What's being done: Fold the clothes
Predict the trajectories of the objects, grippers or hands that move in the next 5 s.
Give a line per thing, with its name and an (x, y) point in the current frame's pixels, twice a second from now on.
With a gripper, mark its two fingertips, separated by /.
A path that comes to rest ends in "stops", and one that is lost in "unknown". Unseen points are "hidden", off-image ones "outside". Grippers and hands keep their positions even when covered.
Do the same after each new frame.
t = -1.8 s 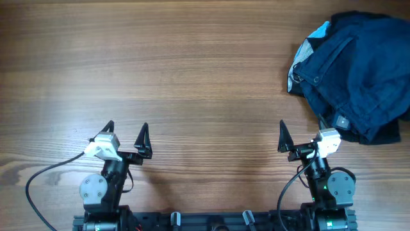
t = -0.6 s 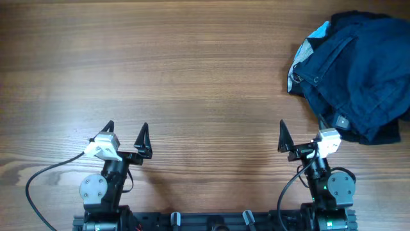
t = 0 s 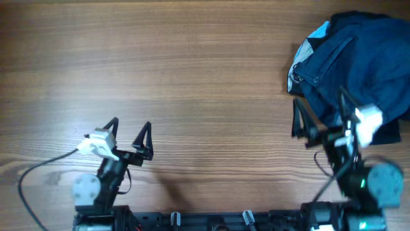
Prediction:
navy blue shorts: (359, 74) (359, 74) (357, 74) (356, 74) (311, 57) (163, 62) (154, 63) stops
robot's left gripper: (117, 119)/(147, 123) (123, 111)/(150, 103) (130, 120)/(156, 110) (130, 120)/(155, 110) (130, 113)/(155, 103) (126, 107)/(152, 101) (110, 116)/(138, 105) (105, 120)/(134, 108) (108, 117)/(136, 105) (107, 113)/(136, 105) (101, 99)/(131, 91)
robot's right gripper: (298, 97)/(338, 86) (290, 31)/(330, 22) (317, 46)/(348, 58) (353, 60)/(356, 62) (318, 15)/(318, 15) outside (219, 42)/(244, 40) (193, 84)/(212, 81) (183, 93)/(202, 87) (180, 89)/(200, 82) (180, 89)/(197, 84)

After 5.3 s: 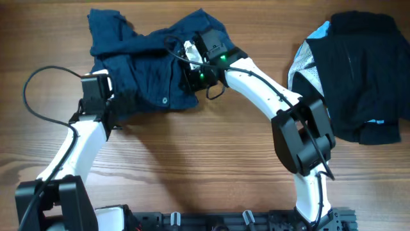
navy blue shorts: (154, 63) (154, 63) (154, 63) (153, 63) (151, 65) (134, 74) (119, 75) (116, 73) (132, 70) (156, 65) (215, 66)
robot's left gripper: (98, 105)/(128, 96) (100, 104)/(127, 94) (102, 105)/(128, 96) (114, 100)/(119, 98) (107, 98)/(107, 98) (72, 69)/(72, 69) (59, 52)/(59, 52) (59, 52)/(59, 52) (63, 54)/(63, 54) (58, 39)/(58, 39) (19, 35)/(19, 35)
robot's right gripper: (182, 86)/(185, 85) (184, 87)/(184, 87) (184, 87)/(184, 87) (184, 87)/(185, 87) (184, 87)/(185, 87) (188, 91)/(204, 90) (157, 109)/(168, 109) (133, 120)/(144, 120) (178, 99)/(178, 99) (227, 46)/(227, 46) (288, 7)/(288, 7)

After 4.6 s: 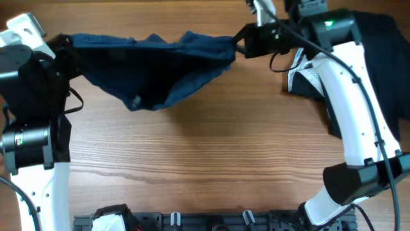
navy blue shorts: (155, 66) (236, 67) (279, 67) (271, 82) (267, 91) (266, 92) (266, 92) (266, 92) (265, 93) (261, 99) (214, 83)
robot's left gripper: (58, 36)/(58, 36) (19, 42)/(19, 42) (140, 73)/(149, 70) (210, 101)/(229, 101) (175, 83)/(192, 77) (128, 76)/(142, 64) (128, 79)/(143, 67) (129, 79)/(142, 68) (123, 79)/(136, 68) (123, 79)/(136, 68) (117, 80)/(129, 68)
robot's right gripper: (234, 43)/(234, 43) (290, 10)/(291, 10) (291, 11)/(291, 11) (290, 10)/(292, 10) (279, 54)/(292, 54) (247, 90)/(266, 87) (256, 88)/(259, 88) (259, 58)/(259, 58) (245, 69)/(281, 65) (266, 102)/(267, 102) (235, 52)/(236, 52)

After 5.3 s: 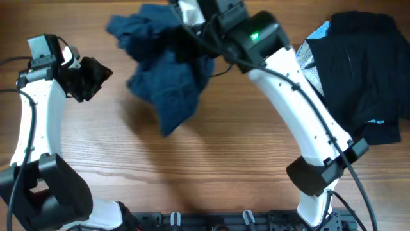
navy blue shorts: (169, 64) (182, 73) (191, 78) (191, 78) (191, 78) (191, 78) (196, 66) (202, 62) (204, 62) (204, 62) (210, 60)
robot's left gripper: (101, 85)/(111, 73) (92, 89)/(102, 77) (119, 84)/(131, 78) (96, 84)/(105, 76) (89, 87)/(98, 78) (90, 87)/(98, 79) (114, 84)/(120, 80) (158, 91)/(173, 91) (153, 93)/(171, 97) (156, 91)/(174, 97) (185, 88)/(185, 88)
robot's right gripper: (166, 44)/(167, 44) (170, 49)/(199, 45) (213, 81)/(244, 79) (203, 101)/(222, 94) (199, 125)/(218, 118) (202, 122)/(202, 122) (214, 46)/(214, 46) (221, 42)/(222, 42) stops

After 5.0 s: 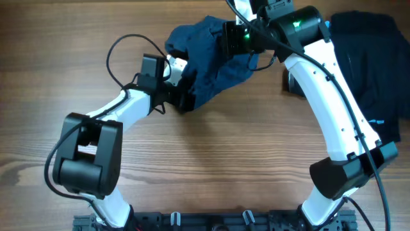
navy blue shorts: (211, 60) (187, 66) (142, 77) (132, 81) (126, 83) (126, 83) (127, 83) (135, 84) (155, 70) (175, 63) (189, 70)
robot's left gripper: (186, 89)/(186, 89) (136, 64)/(136, 64) (101, 60)/(101, 60) (92, 55)/(93, 55) (81, 55)/(81, 55) (82, 56)/(82, 56) (83, 59)/(83, 59) (84, 59)/(84, 59) (88, 60)/(88, 60) (71, 48)/(71, 48) (66, 37)/(66, 37)
robot's right gripper: (222, 41)/(222, 41) (223, 45)/(223, 45) (247, 48)/(269, 48) (185, 90)/(204, 86) (141, 118)/(158, 114) (130, 122)/(147, 117) (136, 118)/(153, 114) (188, 99)/(199, 100) (227, 54)/(227, 54) (259, 24)/(259, 24) (303, 8)/(303, 8)

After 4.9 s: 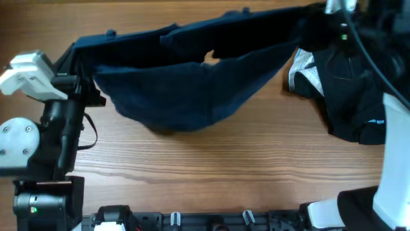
navy blue shorts: (187, 72) (199, 61) (187, 26) (206, 66) (206, 74) (208, 79) (215, 98) stops
robot's left gripper: (71, 43)/(71, 43) (96, 22)/(96, 22) outside (130, 65)/(130, 65) (124, 98)/(132, 93) (129, 101)/(141, 95) (148, 112)/(161, 107) (150, 79)/(150, 79) (158, 71)/(158, 71) (163, 81)/(163, 81) (133, 91)/(133, 91)
robot's right gripper: (296, 13)/(296, 13) (296, 2)/(297, 2) outside (277, 33)/(277, 33) (283, 54)/(295, 55) (285, 53)/(303, 55) (279, 54)/(297, 56) (270, 58)/(271, 58) (238, 87)/(238, 87) (240, 112)/(240, 112) (243, 98)/(243, 98)

